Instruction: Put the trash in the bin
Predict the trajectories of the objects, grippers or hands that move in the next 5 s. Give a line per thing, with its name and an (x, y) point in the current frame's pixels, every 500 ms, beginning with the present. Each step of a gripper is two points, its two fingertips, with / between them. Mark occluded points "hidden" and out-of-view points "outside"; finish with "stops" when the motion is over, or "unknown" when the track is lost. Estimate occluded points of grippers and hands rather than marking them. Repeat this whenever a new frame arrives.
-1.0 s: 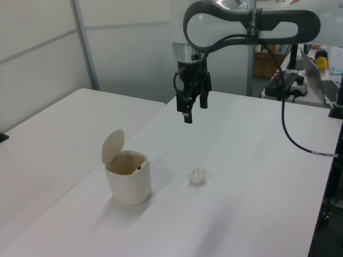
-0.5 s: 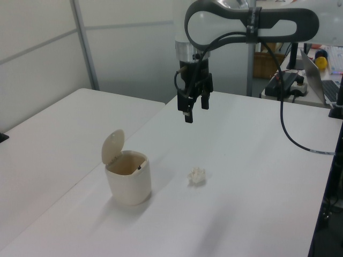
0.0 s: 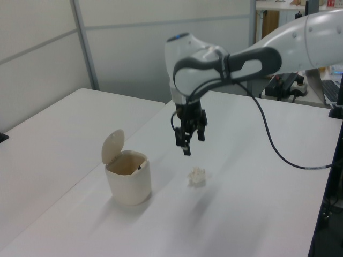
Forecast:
crumpled white paper ball: (197, 175) (197, 175) (199, 174) (205, 173) (209, 173) (205, 165) (177, 151) (141, 147) hidden hidden hidden
gripper: (202, 140)/(188, 154) (206, 155)/(194, 169) (206, 161)/(196, 175) (205, 168)/(198, 178) (203, 171)/(199, 176) (200, 170)/(198, 172) (171, 143)/(169, 145) (125, 147)/(122, 149) (120, 143)/(113, 150) (145, 144)/(131, 159) (195, 117)/(181, 131)

